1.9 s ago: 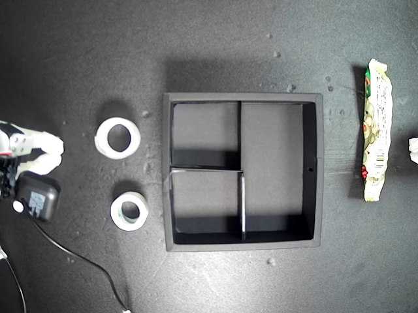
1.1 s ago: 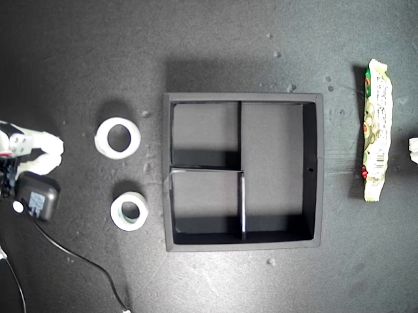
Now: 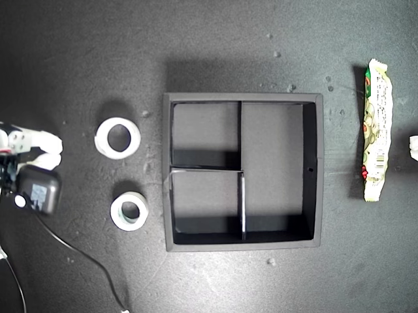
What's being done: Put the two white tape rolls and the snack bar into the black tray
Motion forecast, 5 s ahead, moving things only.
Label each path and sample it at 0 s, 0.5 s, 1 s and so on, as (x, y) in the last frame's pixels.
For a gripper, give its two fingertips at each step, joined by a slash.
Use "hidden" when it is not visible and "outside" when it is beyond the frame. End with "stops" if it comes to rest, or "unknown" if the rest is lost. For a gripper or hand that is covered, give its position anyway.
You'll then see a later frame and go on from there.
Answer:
large white tape roll: (118, 138) (118, 138) (118, 138) (118, 138) (118, 138) (118, 135) (118, 131) (118, 142) (139, 158) (171, 155) (203, 140)
wrapped snack bar: (377, 130) (377, 130) (377, 130) (377, 130) (377, 130) (377, 130) (377, 130) (377, 131) (378, 142) (349, 173) (298, 214)
robot's left gripper: (52, 157)/(52, 156) (74, 166)/(74, 166) (106, 170)/(108, 162) (117, 166)/(121, 155) (110, 162)/(115, 152) (110, 156)/(115, 145) (115, 144)/(116, 143) (112, 155)/(113, 153) (126, 174)/(127, 172) (171, 172)/(172, 171) (194, 156)/(195, 155)
robot's right gripper: (412, 152)/(412, 151) (396, 134)/(396, 133) (392, 127)/(392, 126) (377, 159)/(374, 144) (373, 174)/(358, 165) (377, 168)/(358, 157) (386, 144)/(369, 131) (384, 140)/(371, 130) (376, 141)/(368, 135) (357, 190)/(348, 187) (286, 223)/(275, 221)

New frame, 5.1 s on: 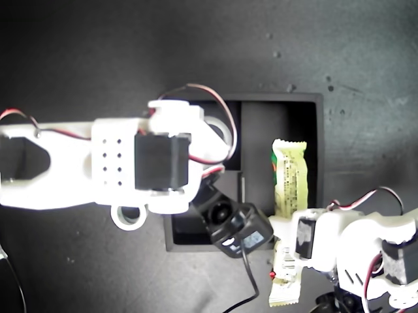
small white tape roll: (129, 211) (129, 211) hidden (129, 211) (129, 211) (127, 211) (124, 212) (133, 213) (166, 216) (199, 218) (199, 217)
wrapped snack bar: (288, 222) (261, 180) stops
robot's left gripper: (192, 157)/(194, 155) (185, 157)/(195, 145) (100, 222)/(112, 210) (101, 245)/(109, 234) (114, 235)/(123, 224) (117, 227)/(126, 216) (122, 224)/(124, 222) (134, 231)/(136, 229) (198, 228)/(200, 226) (191, 232)/(202, 222) (173, 227)/(183, 217)
robot's right gripper: (285, 224)/(273, 222) (317, 206)/(283, 197) (376, 187)/(374, 185) (394, 188)/(394, 187) (396, 185)/(396, 185) (398, 183)/(398, 182) (397, 186)/(397, 186) (391, 190)/(391, 190) (391, 180)/(391, 180) (387, 177)/(387, 177) (387, 177)/(387, 177)

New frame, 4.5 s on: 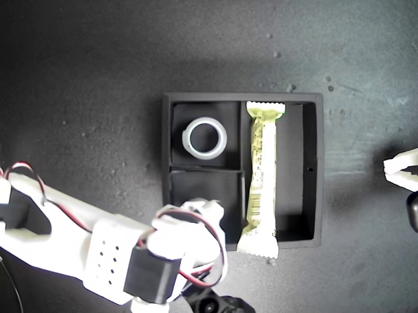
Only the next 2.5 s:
robot's left gripper: (190, 231)/(202, 220) (169, 224)/(177, 215) (62, 153)/(62, 153) (52, 147)/(52, 146) (56, 152)/(56, 152) (52, 150)/(52, 150)
robot's right gripper: (387, 177)/(387, 177) (387, 176)/(387, 176) (395, 162)/(395, 161) (412, 152)/(412, 152) stops

